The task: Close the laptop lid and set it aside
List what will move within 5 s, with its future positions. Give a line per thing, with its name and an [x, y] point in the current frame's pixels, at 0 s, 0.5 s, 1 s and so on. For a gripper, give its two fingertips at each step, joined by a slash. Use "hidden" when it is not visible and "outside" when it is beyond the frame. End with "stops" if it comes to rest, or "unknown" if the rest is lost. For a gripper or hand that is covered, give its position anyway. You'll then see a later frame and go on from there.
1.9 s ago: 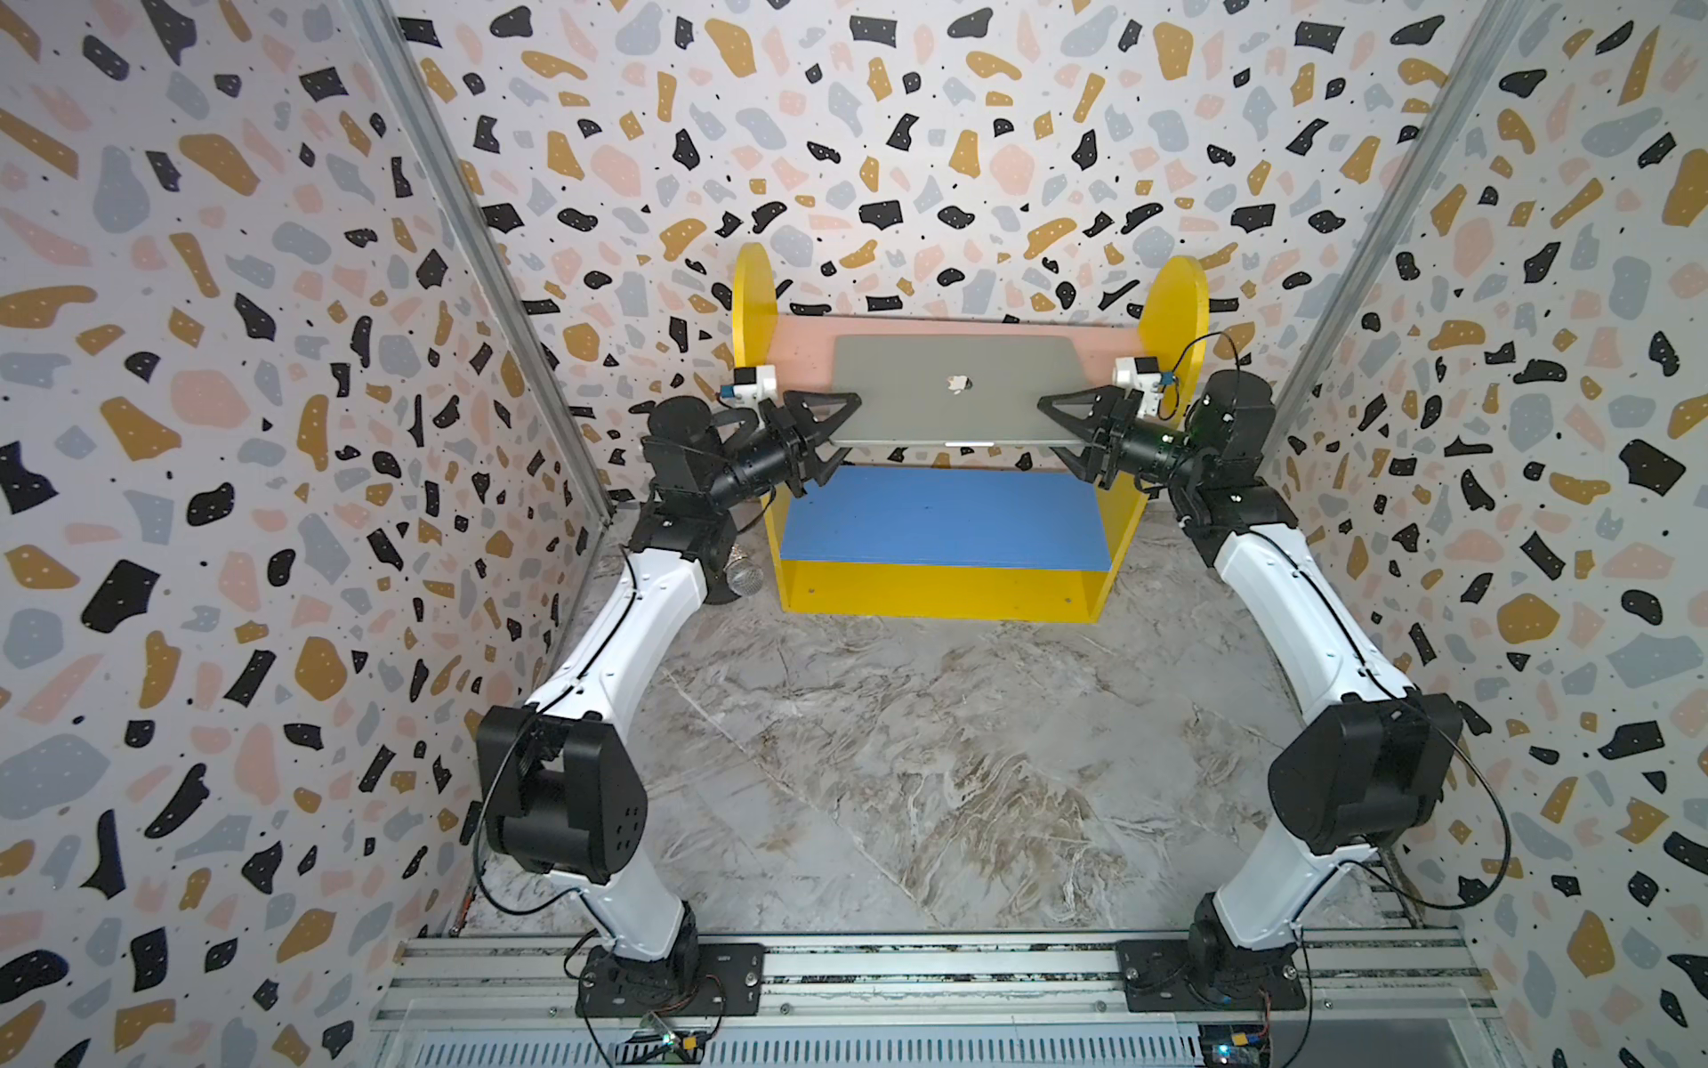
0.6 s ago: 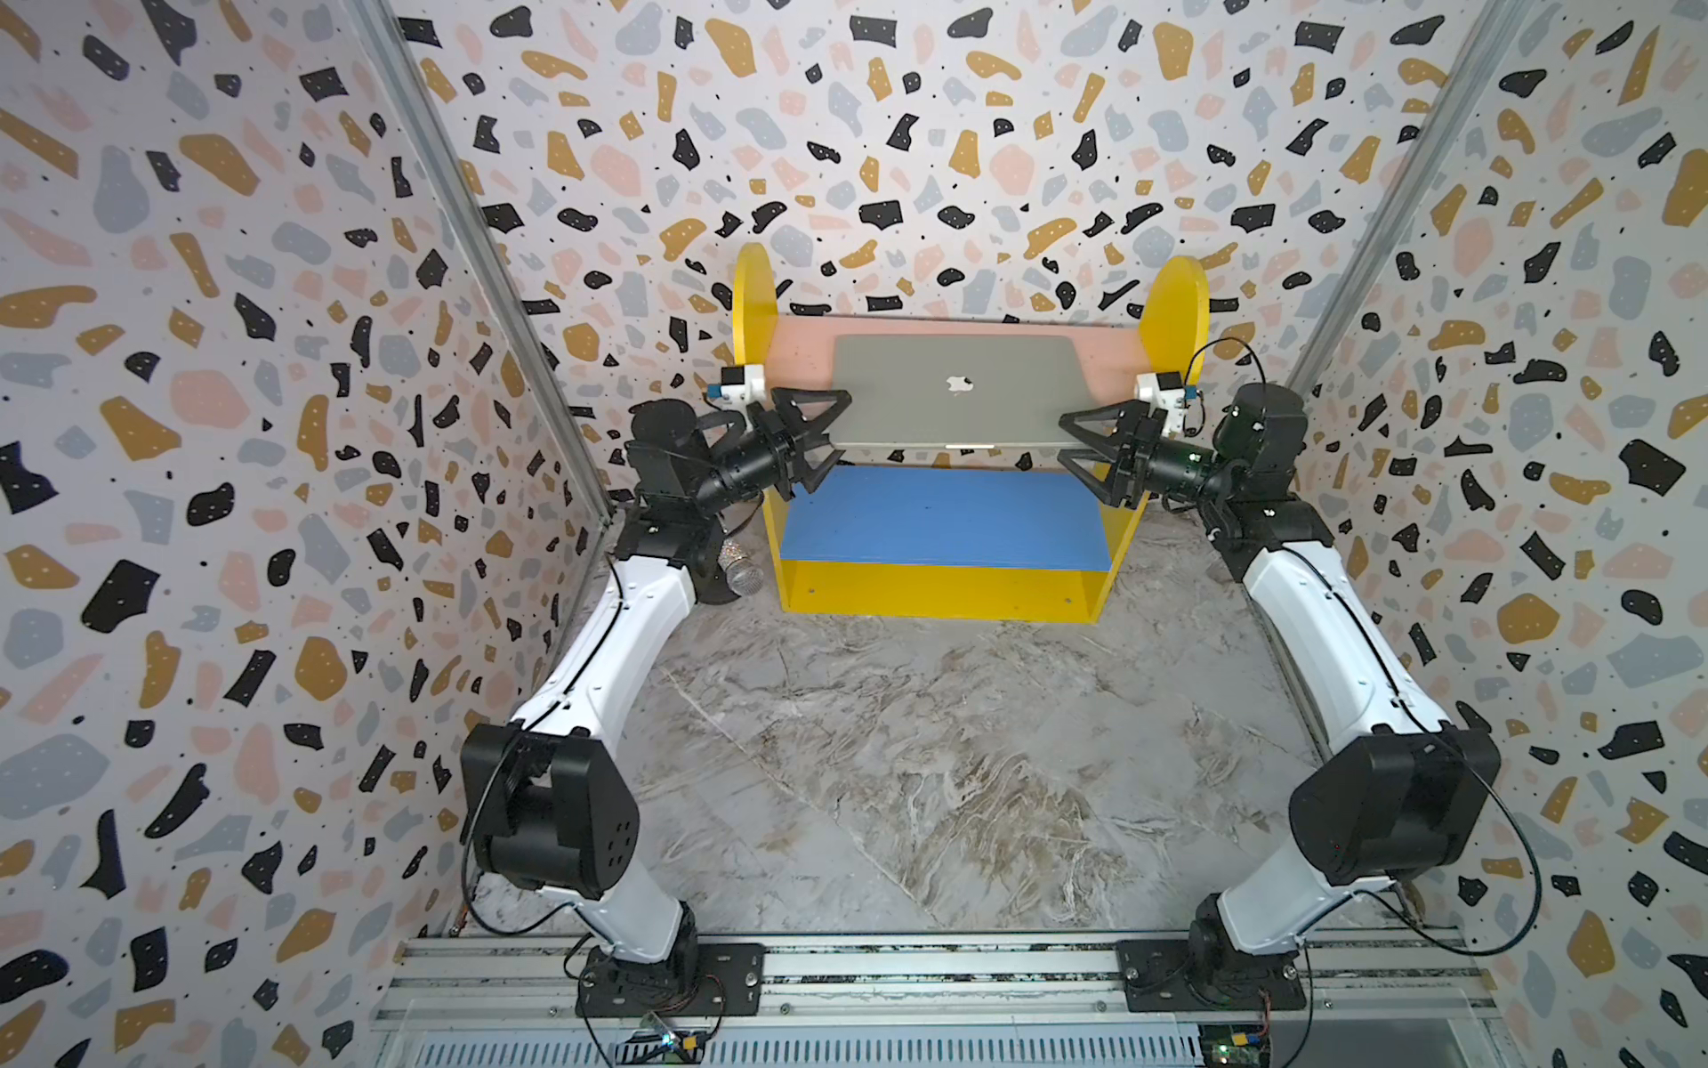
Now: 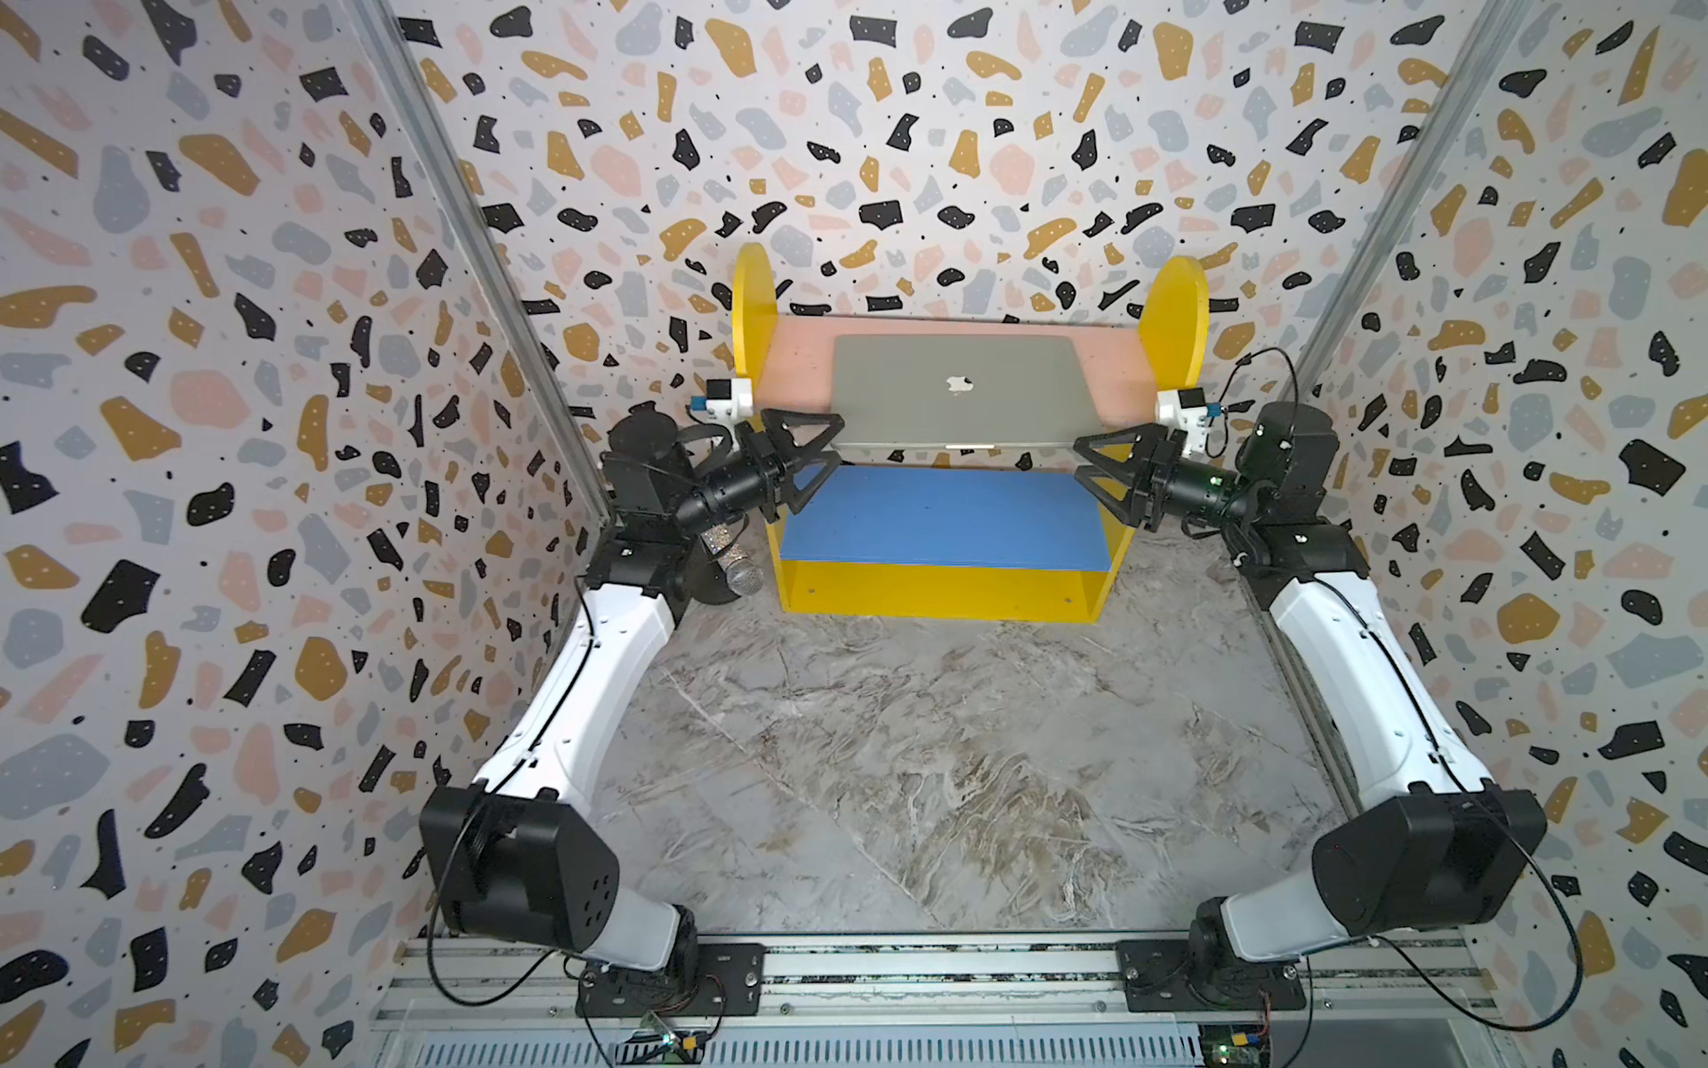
robot's left gripper: [838, 455]/[842, 421] [828, 474]/[832, 461] [828, 485]/[829, 484] [851, 481]/[853, 480] [864, 486]/[867, 486] [872, 489]/[874, 489] [874, 473]/[877, 472] [875, 464]/[878, 464] [869, 457]/[872, 457] [861, 450]/[864, 450] [855, 442]/[858, 442]
robot's right gripper: [1079, 442]/[1079, 470] [1082, 482]/[1082, 483] [1078, 475]/[1079, 476] [1078, 493]/[1079, 494] [1075, 497]/[1076, 497] [1068, 489]/[1069, 489] [1066, 482]/[1066, 482] [1064, 475]/[1065, 475] [1057, 471]/[1058, 471] [1053, 464]/[1054, 464] [1051, 457]/[1052, 456]

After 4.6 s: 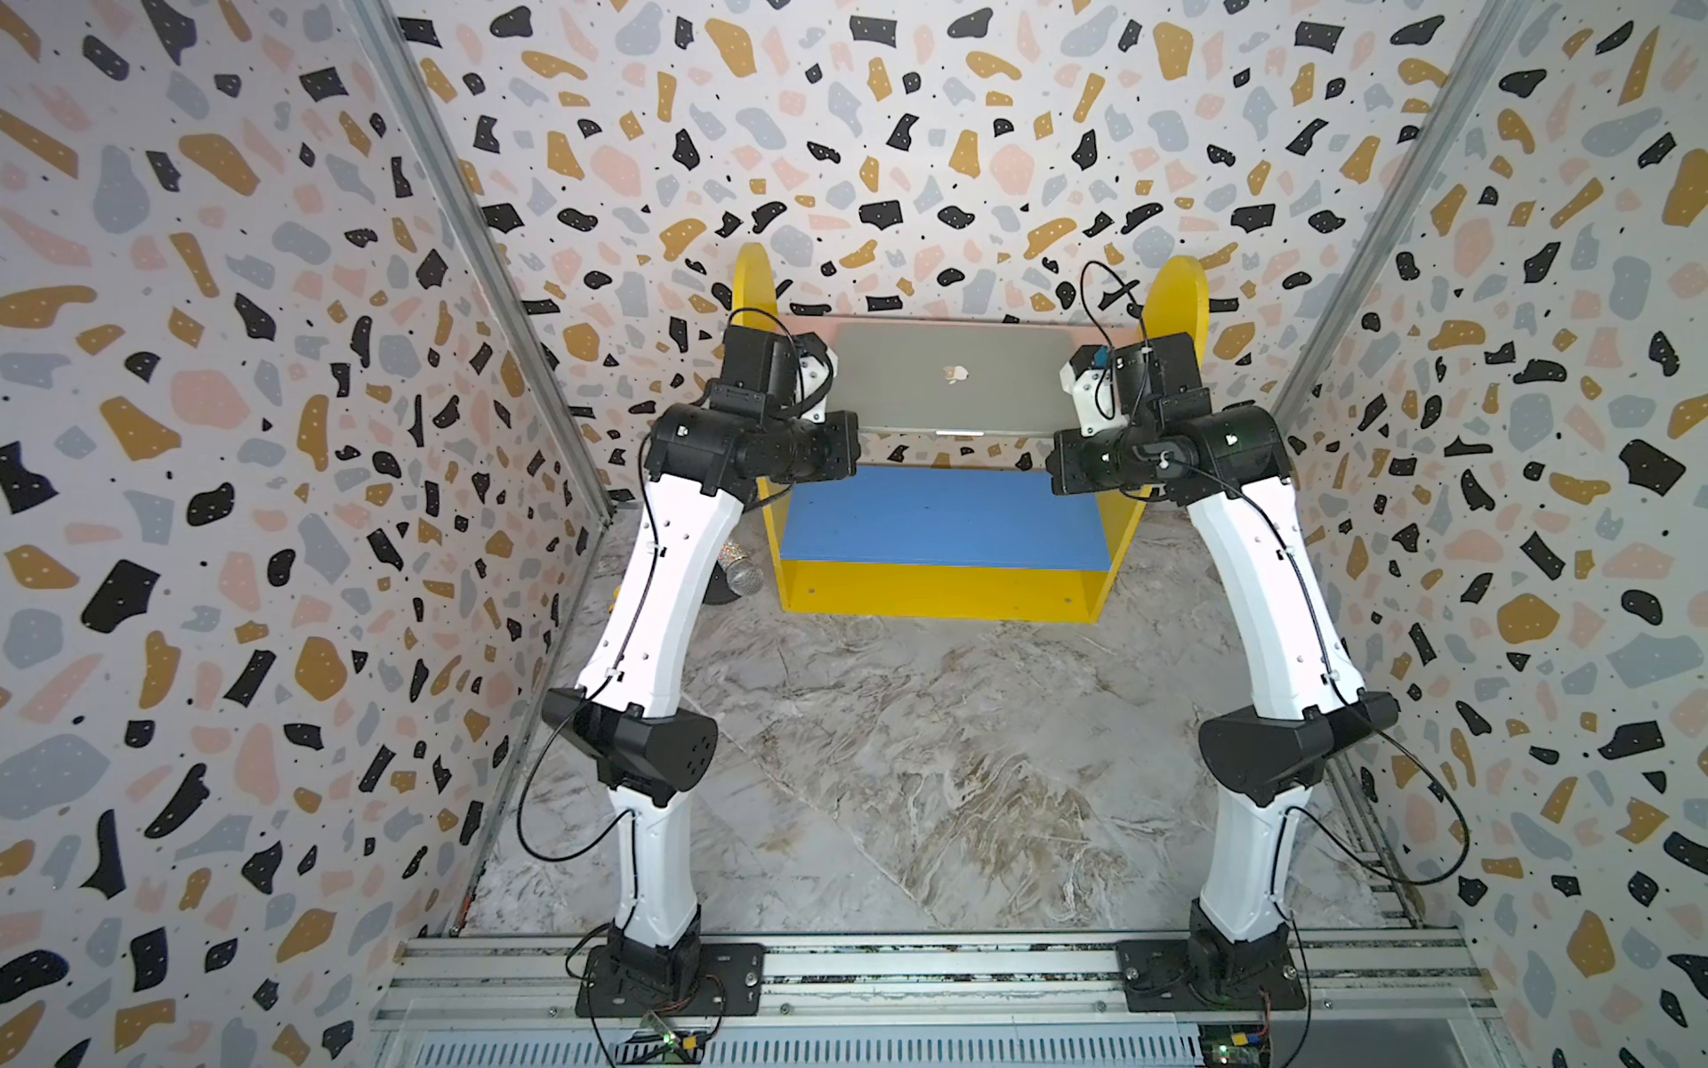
robot's left gripper: [860, 449]/[863, 449] [854, 440]/[857, 440] [851, 436]/[853, 435] [849, 427]/[851, 426] [849, 426]/[851, 426] [849, 426]/[851, 425] [849, 425]/[851, 425] [847, 427]/[850, 426] [831, 434]/[834, 434] [813, 465]/[816, 465] [775, 532]/[778, 531]
robot's right gripper: [1052, 462]/[1053, 462] [1050, 455]/[1051, 455] [1049, 452]/[1050, 452] [1048, 450]/[1049, 450] [1049, 447]/[1050, 447] [1048, 447]/[1049, 447] [1047, 447]/[1048, 447] [1047, 452]/[1048, 452] [1070, 483]/[1071, 483] [1092, 512]/[1092, 512] [1114, 586]/[1126, 584]

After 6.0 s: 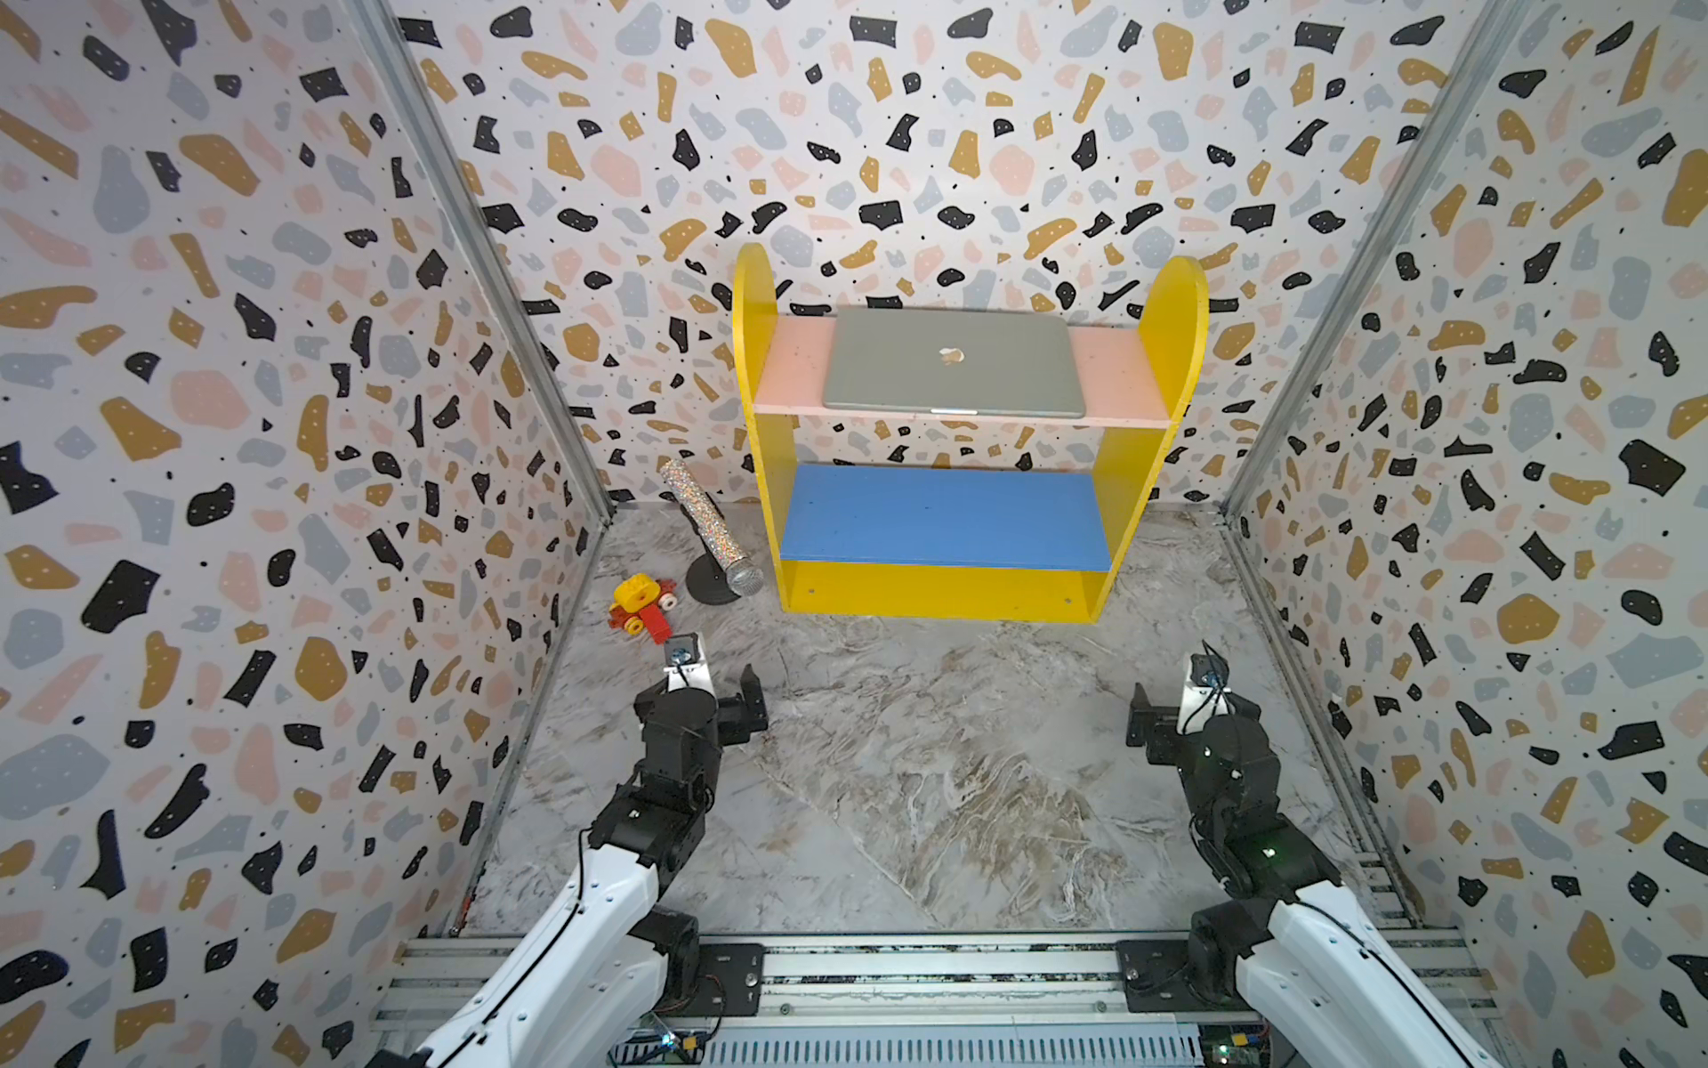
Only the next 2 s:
robot's right gripper: [1141, 687]/[1220, 690] [1149, 694]/[1225, 701] [1149, 684]/[1220, 692] [1130, 654]/[1196, 655] [1127, 660]/[1192, 661]

